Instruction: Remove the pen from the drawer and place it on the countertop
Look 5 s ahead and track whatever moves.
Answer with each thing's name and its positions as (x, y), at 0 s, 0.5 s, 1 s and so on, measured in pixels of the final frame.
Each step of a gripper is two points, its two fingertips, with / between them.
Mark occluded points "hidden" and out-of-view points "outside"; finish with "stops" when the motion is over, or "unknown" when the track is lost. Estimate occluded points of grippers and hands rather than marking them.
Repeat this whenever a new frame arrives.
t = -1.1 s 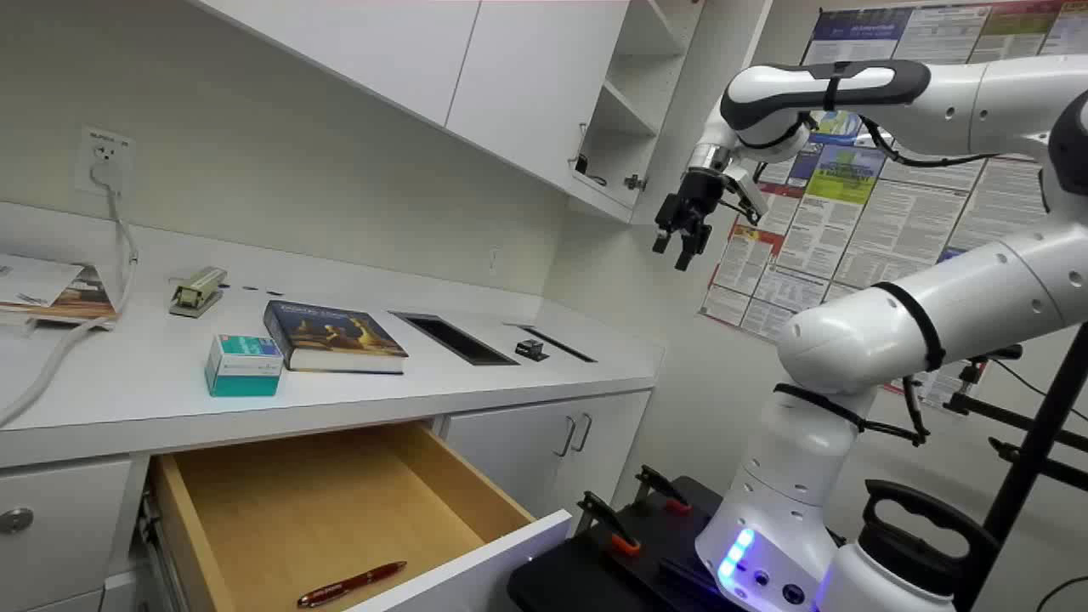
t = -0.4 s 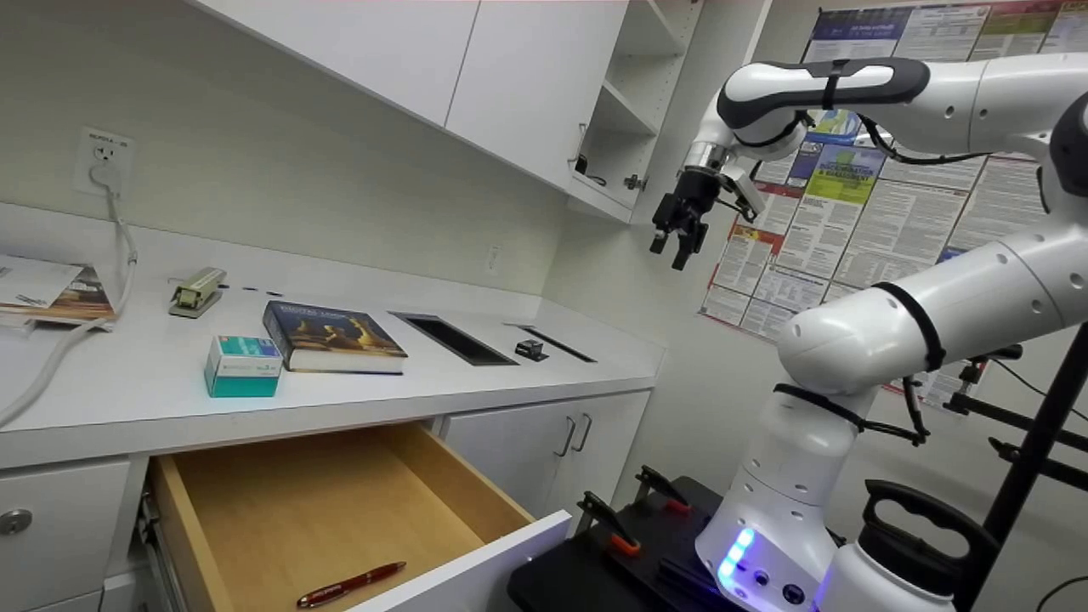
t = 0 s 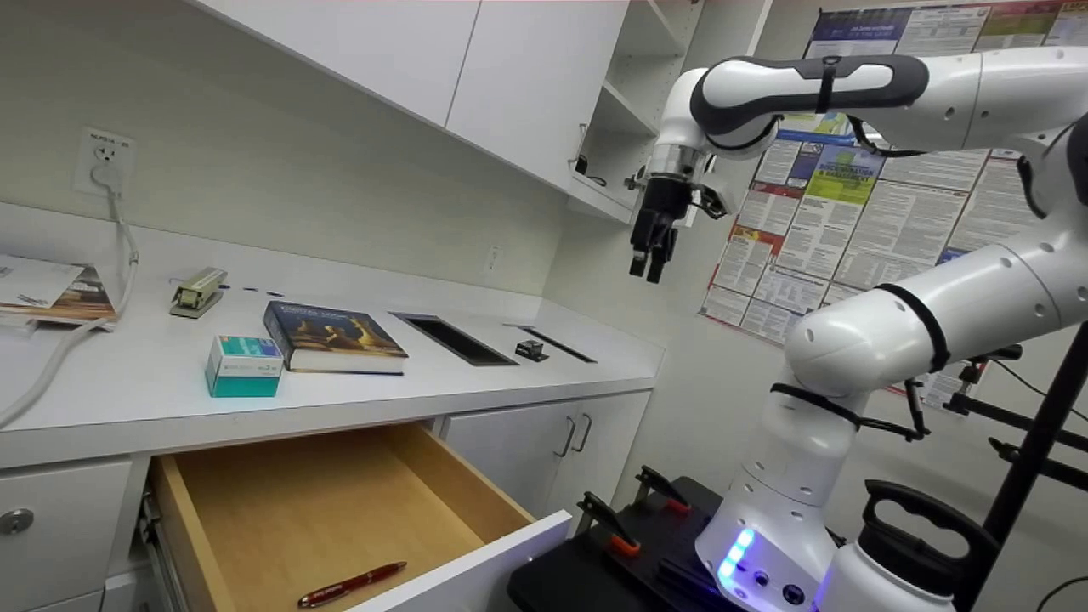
gripper: (649, 282)/(634, 276) (619, 326)/(617, 337) (617, 327)/(616, 338) (554, 355)/(568, 378) (479, 427)/(512, 470) (454, 452)/(490, 498) (442, 448)/(474, 492) (412, 466)/(446, 510) (381, 492)/(420, 537) (348, 532)/(387, 579) (331, 550)/(367, 600)

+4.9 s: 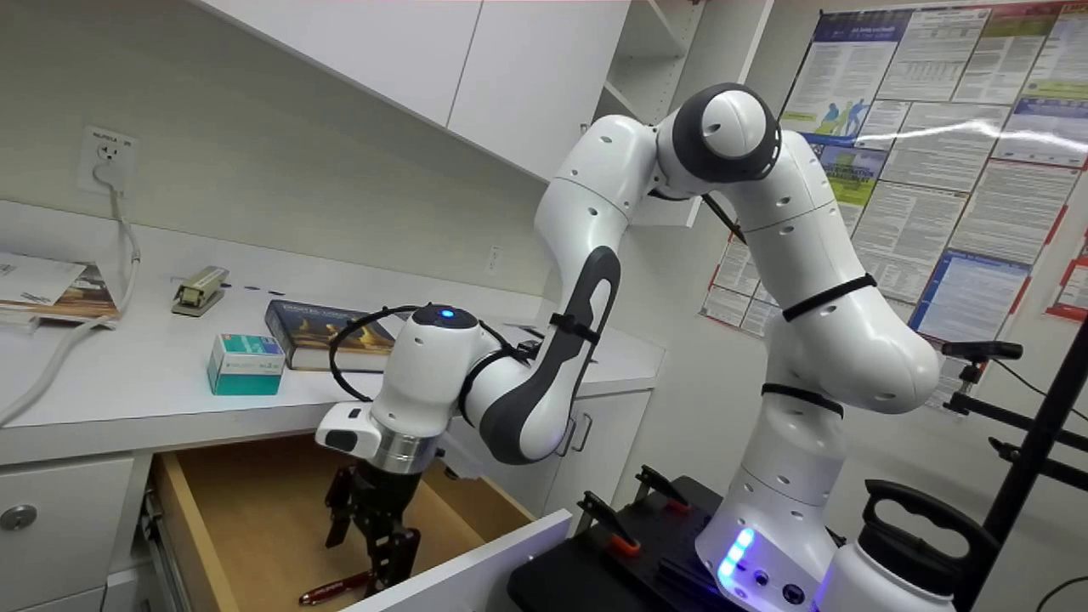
red pen: (352, 583) (351, 582) (345, 568) (345, 566) (365, 495) (392, 429) (401, 405) (419, 359) (437, 344) (451, 350) (448, 359)
gripper: (333, 545)/(369, 595) (328, 563)/(354, 602) (327, 571)/(334, 582) (327, 569)/(333, 581) (339, 505)/(342, 518) (380, 425)/(380, 436) (387, 416)/(387, 426) (409, 350)/(404, 357) (445, 331)/(438, 336) (453, 343)/(445, 345) (446, 359)/(438, 359)

